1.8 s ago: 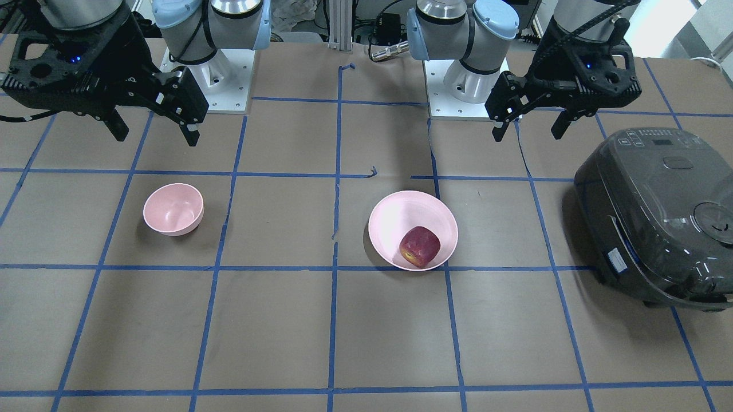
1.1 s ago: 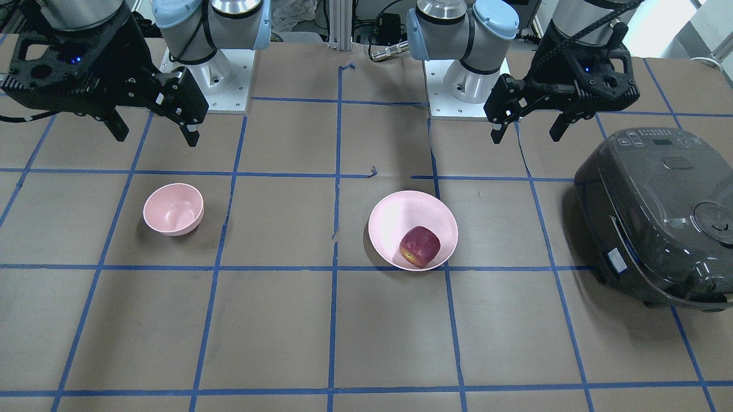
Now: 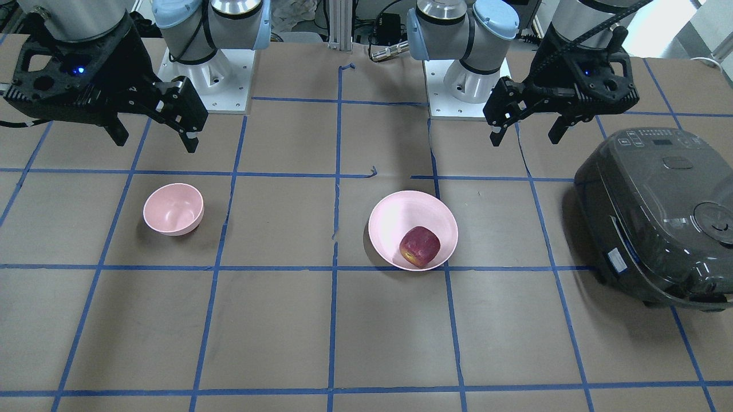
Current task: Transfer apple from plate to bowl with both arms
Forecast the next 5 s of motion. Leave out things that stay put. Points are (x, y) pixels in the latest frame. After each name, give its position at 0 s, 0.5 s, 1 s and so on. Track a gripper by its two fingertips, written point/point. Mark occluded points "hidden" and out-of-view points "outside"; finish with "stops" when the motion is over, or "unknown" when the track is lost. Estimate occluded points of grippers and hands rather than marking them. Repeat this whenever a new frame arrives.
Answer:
small pink bowl: (173, 208) (173, 208) (173, 208) (173, 208) (173, 208) (173, 208) (173, 208) (172, 209) (171, 209) (185, 211) (221, 214)
robot's left gripper: (549, 141)/(496, 143) (550, 139)/(497, 142) (551, 139)/(497, 142) (537, 154)/(488, 162) (488, 199)/(451, 220) (442, 226)/(411, 251) (436, 228)/(406, 252) (433, 232)/(405, 257) (444, 236)/(416, 260) (436, 247)/(415, 264) (444, 247)/(419, 261)
robot's right gripper: (192, 147)/(128, 141) (194, 150)/(131, 144) (197, 151)/(135, 145) (182, 160)/(119, 157) (133, 184)/(80, 182) (161, 207)/(121, 205) (169, 208)/(143, 207) (159, 206)/(148, 205) (156, 206)/(153, 206) (154, 212)/(151, 211) (183, 213)/(180, 212)

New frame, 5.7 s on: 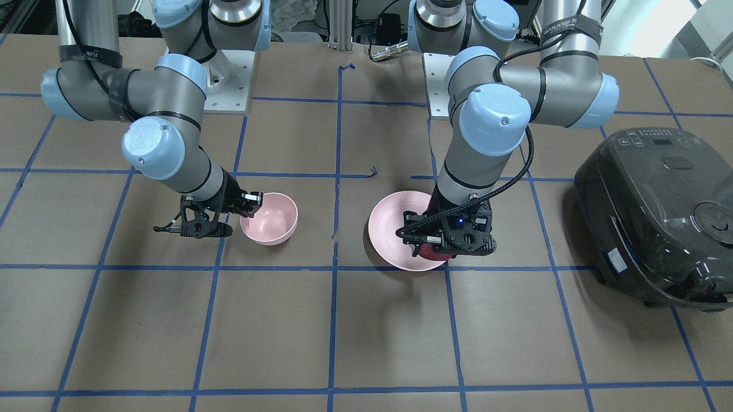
dark red apple: (434, 244) (417, 242) (390, 231) (353, 219) (294, 208) (281, 211) (269, 214) (265, 219) (267, 225) stops
robot's left gripper: (451, 254)/(417, 253) (442, 256)/(407, 255) (424, 249)/(388, 246) (367, 226)/(332, 225) (305, 217)/(272, 218) (286, 213)/(254, 214) (281, 219)/(250, 219) (278, 227)/(247, 227) (286, 228)/(250, 229) (294, 217)/(250, 216) (363, 205)/(315, 204)
robot's right gripper: (253, 212)/(248, 213) (250, 225)/(238, 225) (214, 213)/(171, 211) (180, 173)/(118, 168) stops

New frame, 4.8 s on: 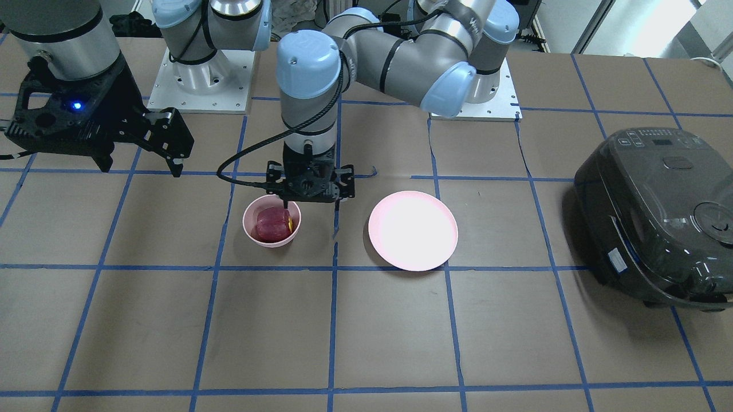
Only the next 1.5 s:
robot's left gripper: (334, 208)/(287, 207) (427, 196)/(376, 195) (510, 169)/(455, 168) (546, 148)/(487, 148)

